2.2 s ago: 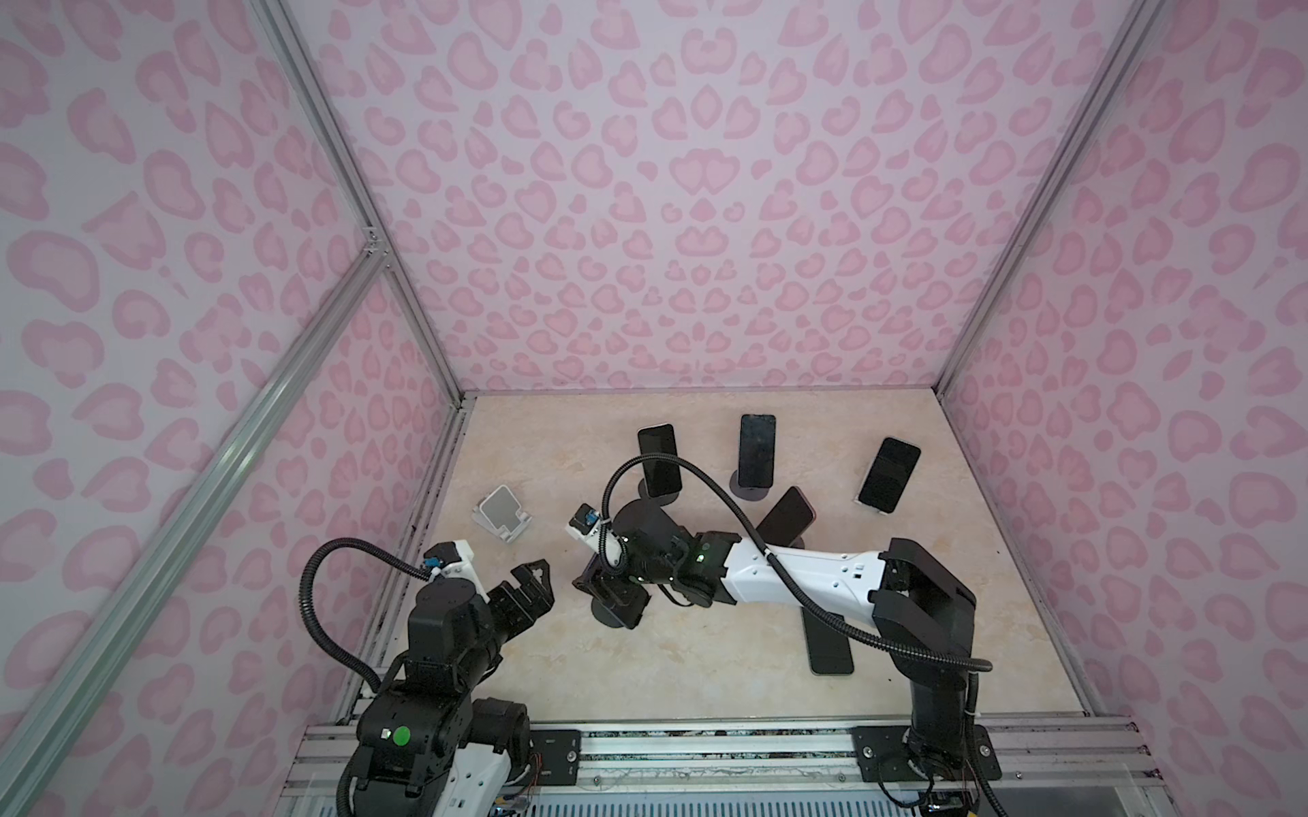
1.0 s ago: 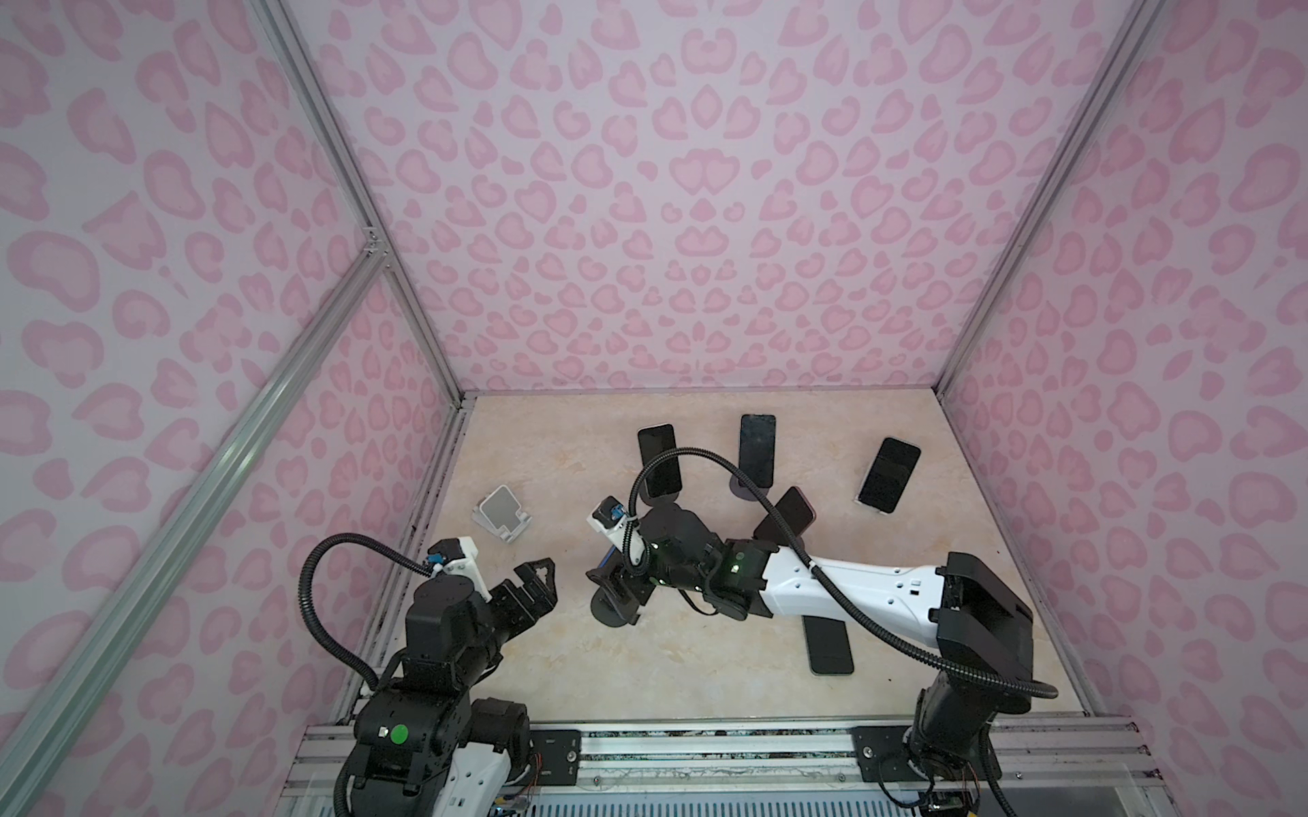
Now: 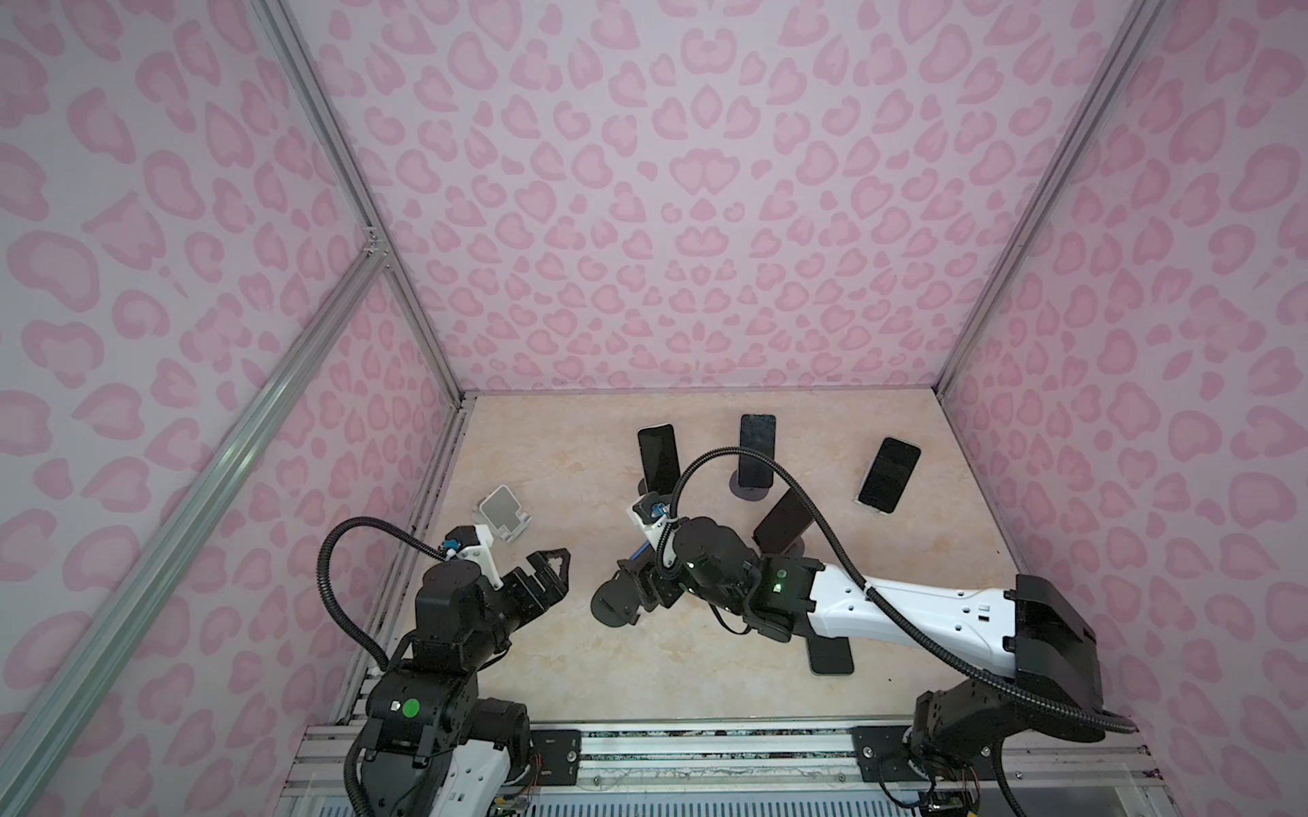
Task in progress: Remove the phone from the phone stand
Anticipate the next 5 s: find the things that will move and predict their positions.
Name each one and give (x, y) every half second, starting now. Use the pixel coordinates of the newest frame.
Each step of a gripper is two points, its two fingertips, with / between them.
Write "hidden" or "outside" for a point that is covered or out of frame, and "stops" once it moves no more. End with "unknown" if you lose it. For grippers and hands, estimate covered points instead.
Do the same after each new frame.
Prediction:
black phone with blue edge: (646, 572) (691, 577) (725, 590) (749, 608) (764, 621) (767, 627) (767, 633) (769, 642) (776, 648) stops
robot's left gripper: (525, 580)/(567, 552) (535, 582)/(575, 554) (539, 580)/(577, 554) (543, 583)/(580, 558) (558, 589)/(591, 564) (560, 587)/(593, 563) (560, 587)/(593, 564) (560, 589)/(593, 565) (561, 591)/(594, 565) (562, 587)/(594, 561) (563, 581)/(594, 555)
robot's right gripper: (621, 561)/(652, 531) (667, 555)/(704, 536) (704, 562)/(744, 551) (730, 580)/(772, 573) (748, 588)/(791, 583) (755, 598)/(797, 595) stops

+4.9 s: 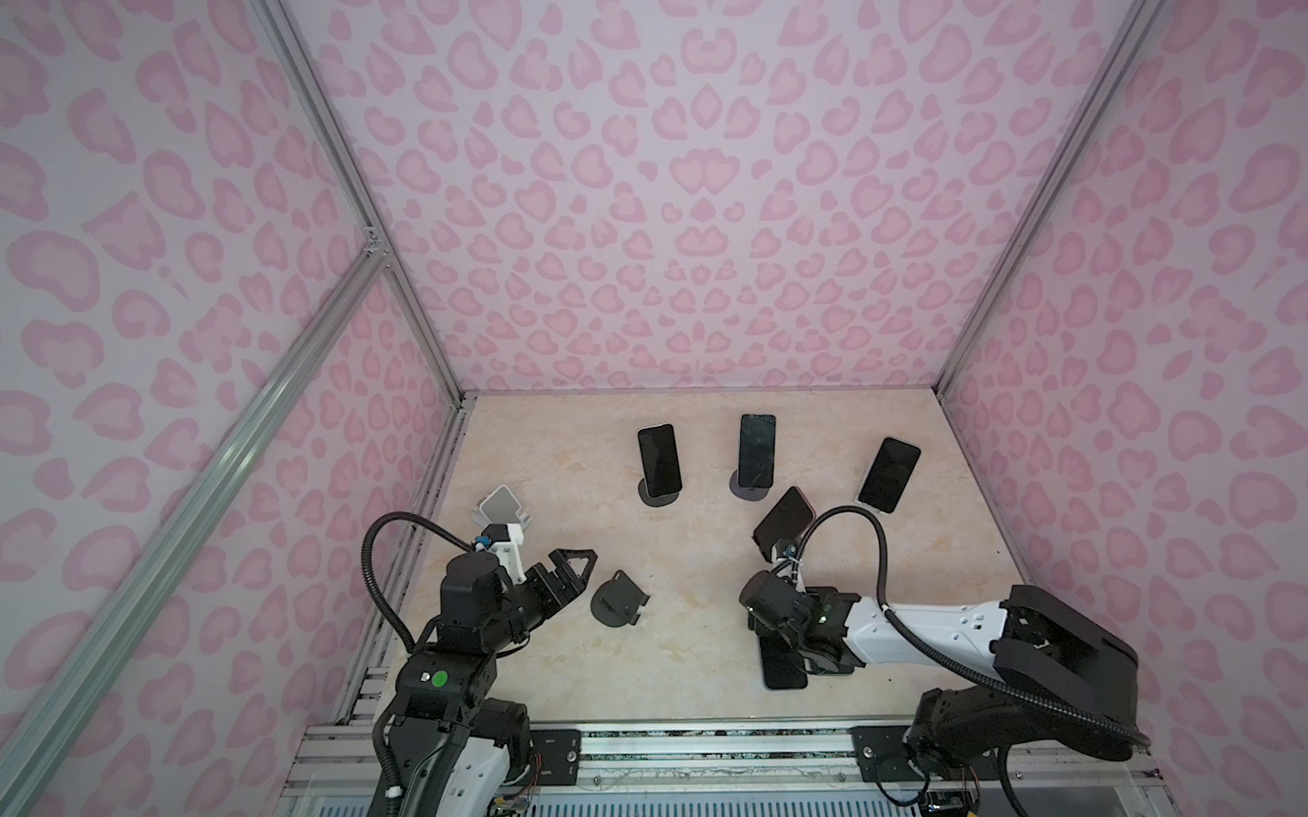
robot's left gripper: (562, 581)/(594, 555) (564, 581)/(596, 555) (567, 580)/(600, 553) (575, 587)/(617, 560) (590, 593)/(638, 558) (604, 606)/(645, 566) (605, 609)/(643, 570) (601, 599)/(634, 569) (600, 594)/(622, 577) (620, 584)/(645, 573) (666, 565)/(693, 567)
robot's right gripper: (754, 599)/(791, 599) (753, 597)/(790, 597) (745, 591)/(787, 592) (737, 588)/(785, 581) (770, 596)/(816, 584) (780, 598)/(825, 585) (779, 604)/(822, 589) (772, 603)/(812, 589) (772, 599)/(811, 586) stops

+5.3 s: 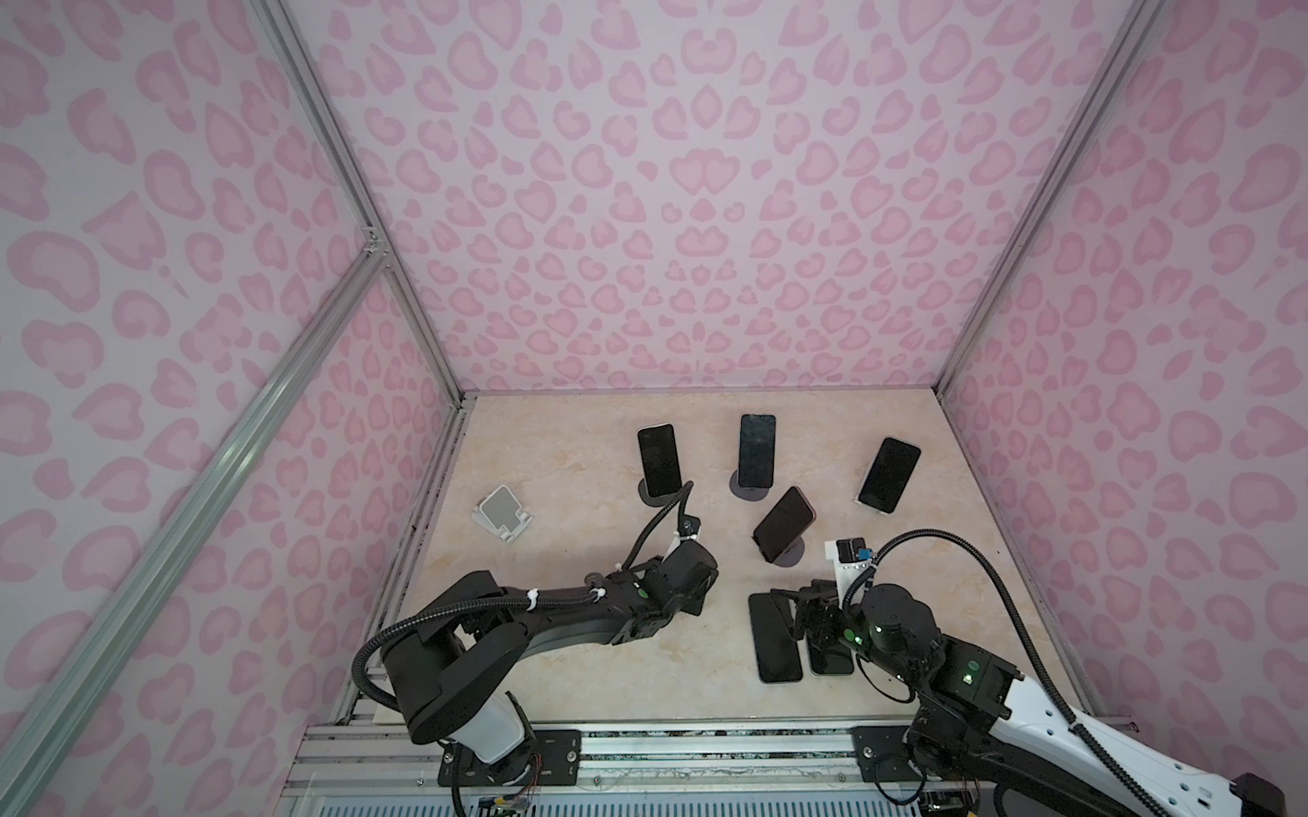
dark grey round phone stand: (609, 596) (595, 594) (595, 594) (582, 598) (566, 600) (574, 599) (599, 593) (599, 594) (578, 550) (564, 504) (559, 490)
robot's left gripper: (675, 568)/(701, 576) (658, 559)/(710, 569) (637, 582)/(688, 586) (626, 586)/(676, 593) (627, 563)/(680, 566) (612, 585)/(668, 579) (617, 589)/(660, 582) (617, 587)/(651, 583) (568, 537)/(601, 526) (536, 485)/(564, 473) (537, 487)/(574, 472)

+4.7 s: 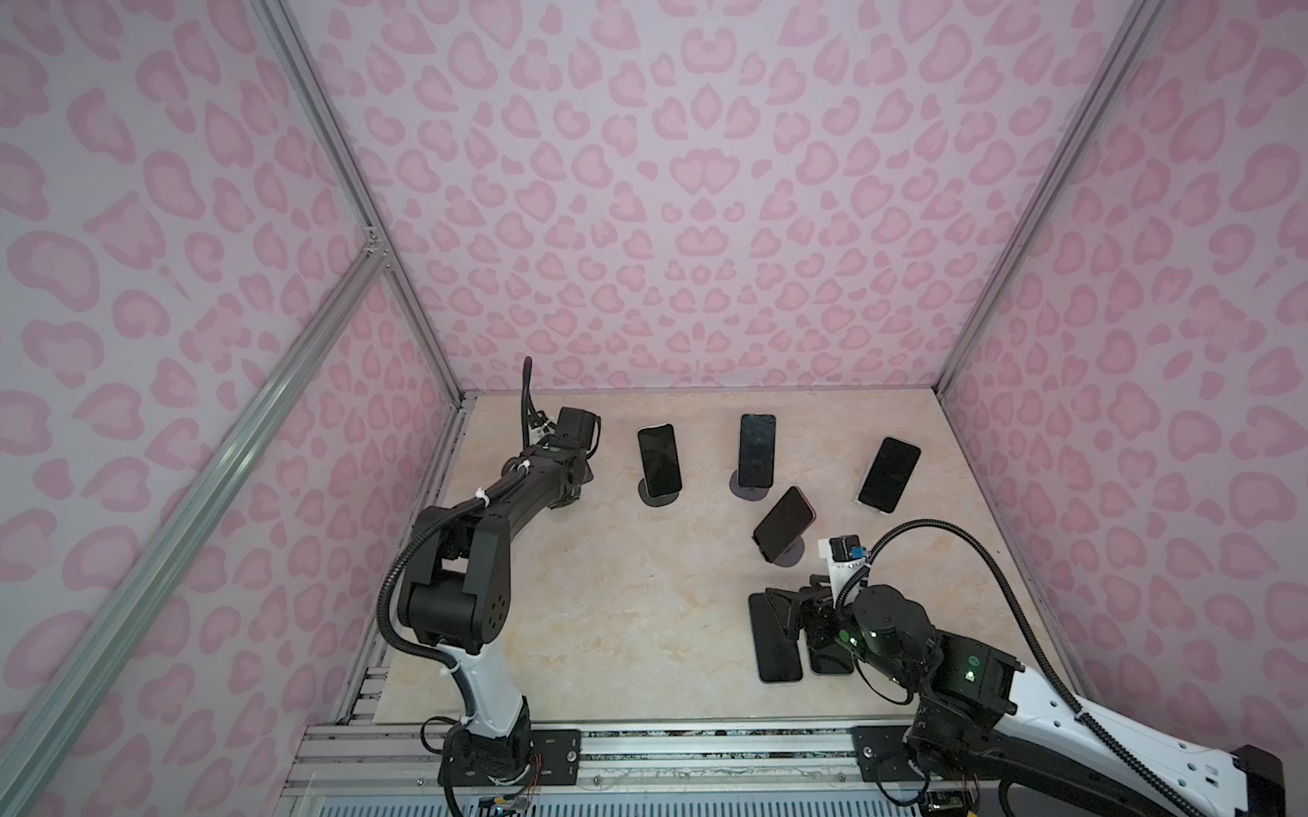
robot's left gripper: (540, 480)/(568, 468) (533, 492)/(579, 473) (543, 512)/(596, 493) (574, 575)/(618, 562) stops
robot's right gripper: (767, 592)/(809, 579) (797, 575)/(842, 566) (820, 572)/(835, 573) (770, 566)/(771, 566) (745, 550)/(747, 549) (743, 555)/(745, 555) (751, 552)/(752, 552) (757, 552)/(758, 552) (761, 554)/(763, 553) stops

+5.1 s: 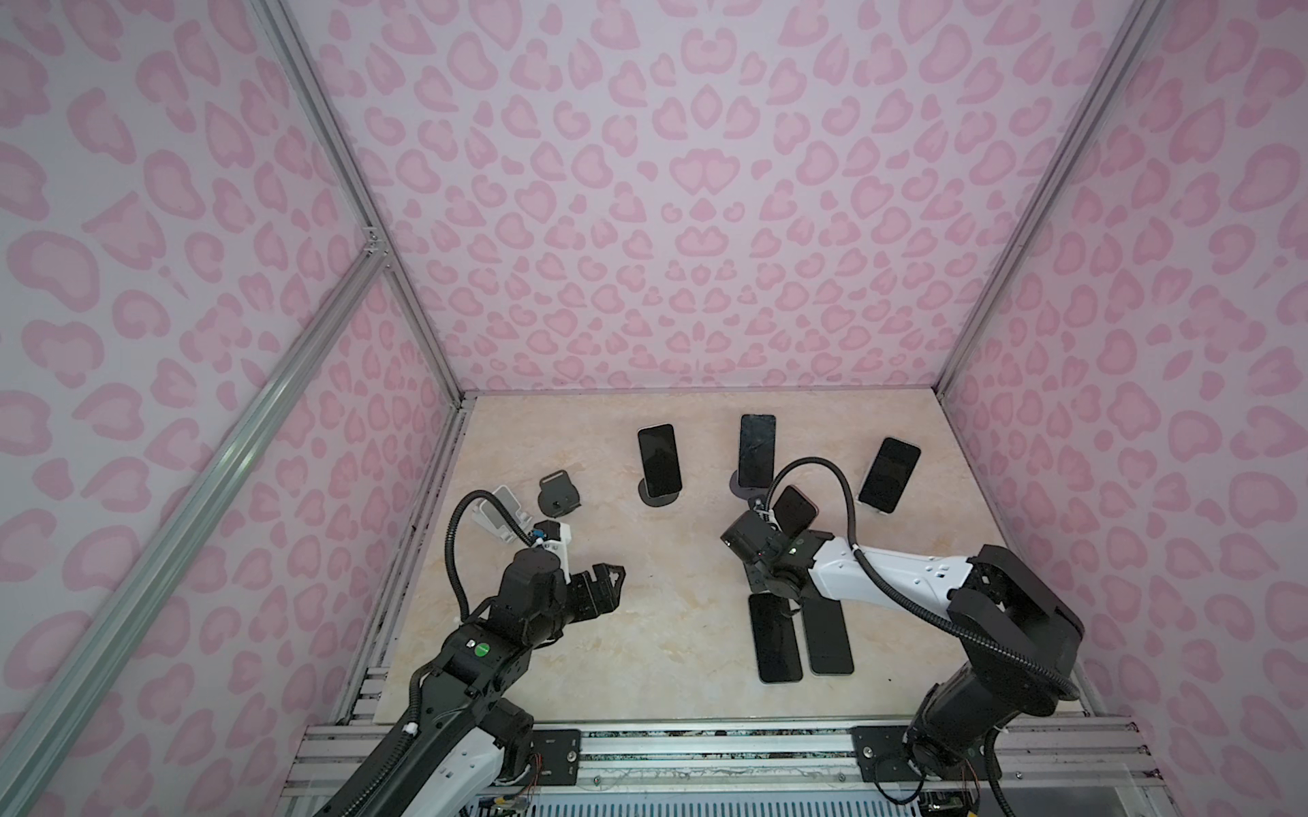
robot's right gripper: (772, 558)/(773, 558) (782, 560)/(784, 560) (772, 561)/(774, 560) (772, 563)/(774, 562) (779, 562)/(780, 561) (786, 563)/(787, 563) (789, 563)/(791, 562) (812, 562)/(832, 560) (845, 536)/(898, 547) (821, 507)/(871, 515) (784, 493)/(840, 502)

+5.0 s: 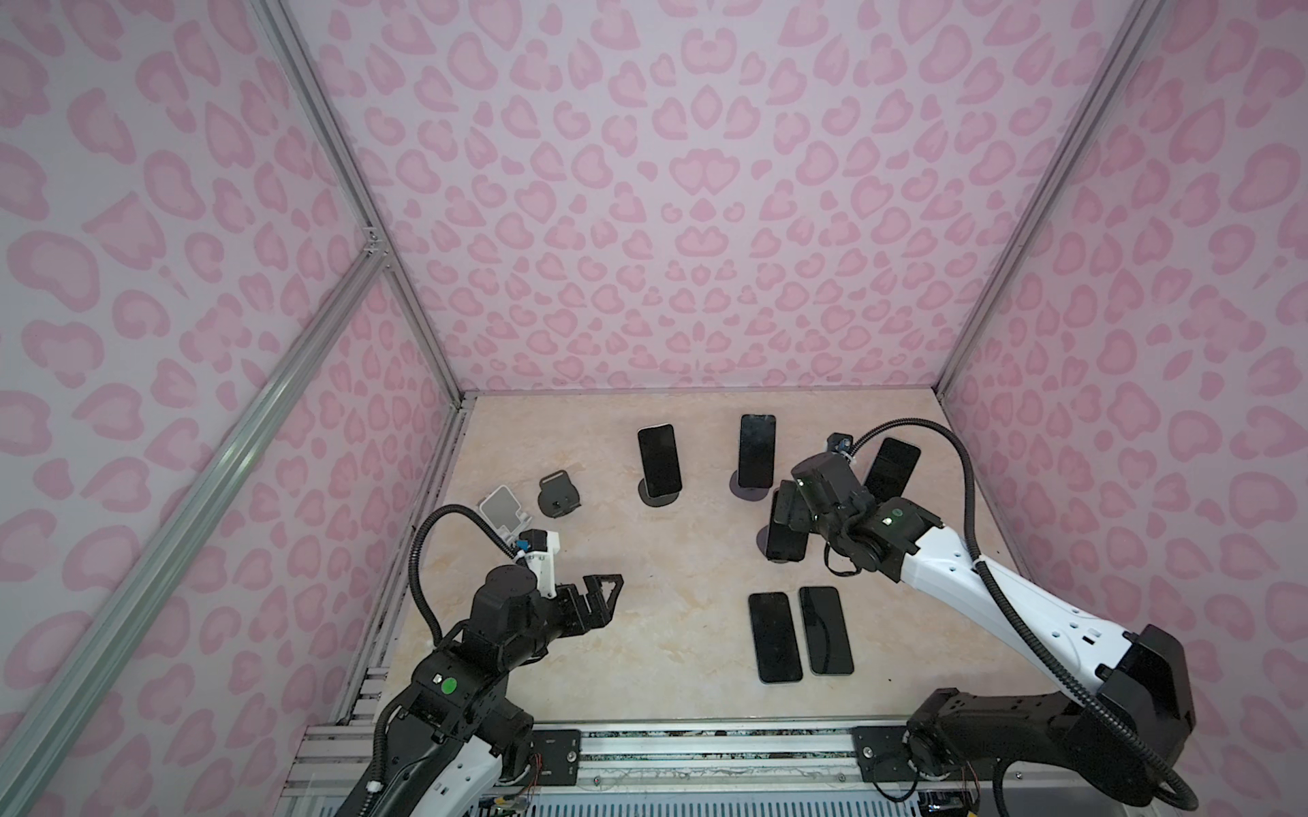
black phone with pink edge: (789, 525) (789, 525) (789, 525) (789, 525) (789, 525) (787, 525) (784, 523) (773, 531) (752, 558) (726, 600) (713, 631)
robot's right gripper: (784, 493)/(840, 502) (769, 493)/(823, 498) (769, 492)/(818, 497) (768, 493)/(814, 498) (768, 492)/(811, 497) (771, 494)/(809, 498) (769, 493)/(808, 496) (762, 497)/(803, 499) (733, 530)/(775, 528) (708, 570)/(751, 566) (693, 604)/(734, 599)

